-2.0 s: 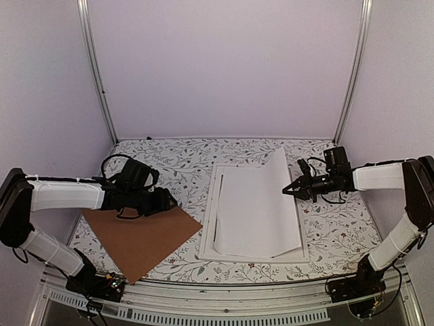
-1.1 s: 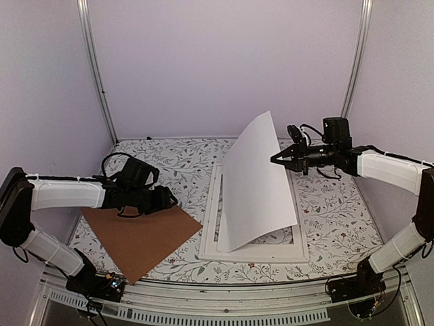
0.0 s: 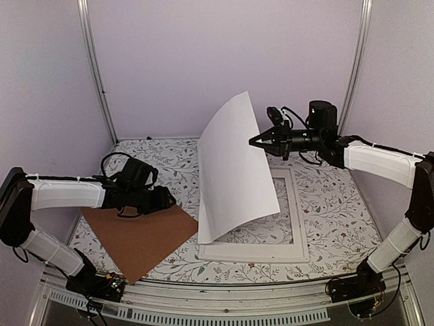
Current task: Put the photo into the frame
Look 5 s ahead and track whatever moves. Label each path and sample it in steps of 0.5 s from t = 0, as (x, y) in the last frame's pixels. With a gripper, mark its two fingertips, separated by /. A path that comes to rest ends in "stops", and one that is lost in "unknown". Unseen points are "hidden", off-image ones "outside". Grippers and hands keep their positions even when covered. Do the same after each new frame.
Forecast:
white photo sheet: (229, 173) (237, 203) (245, 206) (250, 207) (253, 208) stops
robot's right gripper: (251, 142)/(251, 142) (266, 181)/(266, 181) (277, 192)/(277, 192) (284, 195)/(284, 195) (285, 196)/(285, 196) (286, 197)/(286, 197) (287, 198)/(287, 198) (286, 196)/(286, 196) stops

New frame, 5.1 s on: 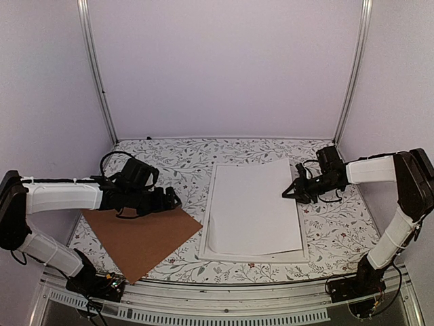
robot's left gripper: (158, 208)/(180, 202) (159, 208)/(182, 203) (161, 206)/(184, 201) (189, 208)/(212, 208) (223, 226)/(246, 232) (221, 233)/(243, 240) (218, 235)/(241, 242) (216, 236)/(239, 242) (212, 234)/(235, 241) (218, 223)/(243, 230) (211, 232)/(234, 240)
robot's right gripper: (283, 195)/(287, 198) (284, 195)/(291, 200) (288, 195)/(299, 200) (273, 193)/(284, 196) (268, 206)/(278, 208) (269, 212)/(279, 215) (272, 212)/(282, 214) (272, 212)/(282, 214) (272, 201)/(284, 203) stops

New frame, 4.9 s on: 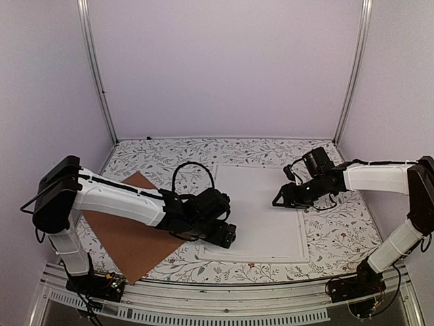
robot's left gripper: (211, 231)/(235, 239) (212, 238)/(236, 246) (214, 240)/(237, 248) (214, 240)/(238, 249) (219, 225)/(245, 234) (207, 222)/(233, 231) (204, 237)/(228, 245) (208, 237)/(231, 246) (212, 239)/(234, 248) (211, 243)/(234, 251) (212, 244)/(235, 254)
robot's right gripper: (274, 204)/(285, 206) (274, 206)/(285, 208) (274, 205)/(285, 207) (275, 207)/(286, 209) (279, 201)/(292, 202) (274, 198)/(289, 197) (267, 201)/(284, 200) (267, 202)/(283, 201) (267, 204)/(283, 203) stops

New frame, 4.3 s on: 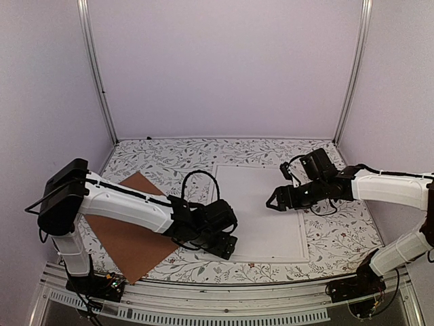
white photo sheet: (255, 211) (255, 211) (255, 211) (255, 211) (255, 211) (255, 211) (255, 211) (255, 211) (257, 211) (261, 213) (265, 214)
white picture frame: (254, 212) (254, 212) (254, 212) (254, 212) (254, 212) (254, 212) (254, 212) (254, 212) (256, 212) (260, 214) (264, 215)
brown backing board: (138, 224) (138, 224) (138, 224) (138, 224) (138, 224) (138, 224) (138, 224) (138, 224) (143, 222) (153, 216) (163, 211)
robot's left gripper: (211, 242)/(233, 251) (212, 244)/(234, 253) (212, 243)/(235, 253) (200, 217)/(229, 225) (128, 209)/(154, 204) (112, 220)/(135, 208) (100, 233)/(121, 218) (97, 247)/(116, 230) (101, 239)/(119, 224) (111, 224)/(128, 211) (122, 212)/(139, 202)
robot's right gripper: (267, 205)/(284, 204) (267, 205)/(284, 205) (267, 205)/(284, 205) (258, 203)/(275, 201) (193, 201)/(212, 194) (175, 216)/(195, 209) (168, 215)/(187, 209) (167, 215)/(186, 210) (168, 214)/(186, 210) (179, 217)/(198, 214) (188, 221)/(208, 219)

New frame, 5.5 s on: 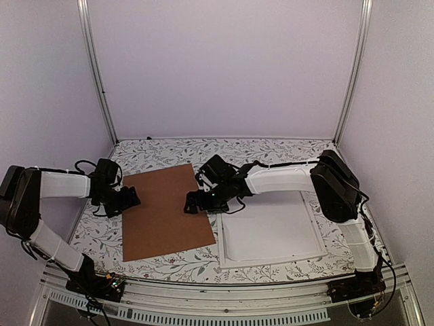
brown backing board: (163, 211) (165, 211) (166, 212) (166, 207) (164, 200) (162, 194) (161, 194) (161, 194) (164, 194) (168, 195) (168, 196)
robot's left gripper: (122, 212)/(141, 203) (124, 213)/(141, 203) (124, 211)/(139, 200) (124, 203)/(138, 192) (123, 185)/(135, 174) (126, 167)/(136, 156) (130, 160)/(140, 150) (131, 160)/(141, 152) (139, 157)/(148, 150) (144, 159)/(154, 153) (143, 161)/(156, 155)
robot's right gripper: (186, 210)/(208, 210) (184, 208)/(206, 210) (188, 208)/(209, 210) (188, 208)/(209, 211) (188, 210)/(207, 213) (184, 216)/(200, 221) (182, 220)/(196, 225) (182, 224)/(194, 229) (184, 227)/(196, 232) (187, 227)/(202, 230) (188, 226)/(202, 230)

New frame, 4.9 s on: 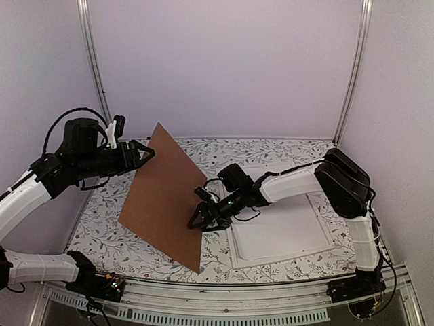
brown backing board: (168, 196) (171, 195) (173, 194) (171, 194) (168, 194) (163, 195) (161, 197) (159, 200) (158, 201) stops
robot's left gripper: (143, 161)/(156, 155) (147, 158)/(159, 151) (153, 154)/(163, 147) (152, 156)/(163, 150) (154, 153)/(165, 148) (149, 153)/(161, 147) (146, 173)/(158, 169) (142, 180)/(154, 176) (142, 181)/(156, 177) (142, 178)/(154, 174) (140, 179)/(151, 176)
robot's right gripper: (188, 227)/(202, 230) (188, 226)/(203, 229) (189, 228)/(202, 230) (189, 229)/(199, 230) (180, 227)/(189, 230) (177, 223)/(187, 226) (177, 218)/(189, 221) (181, 221)/(194, 223) stops

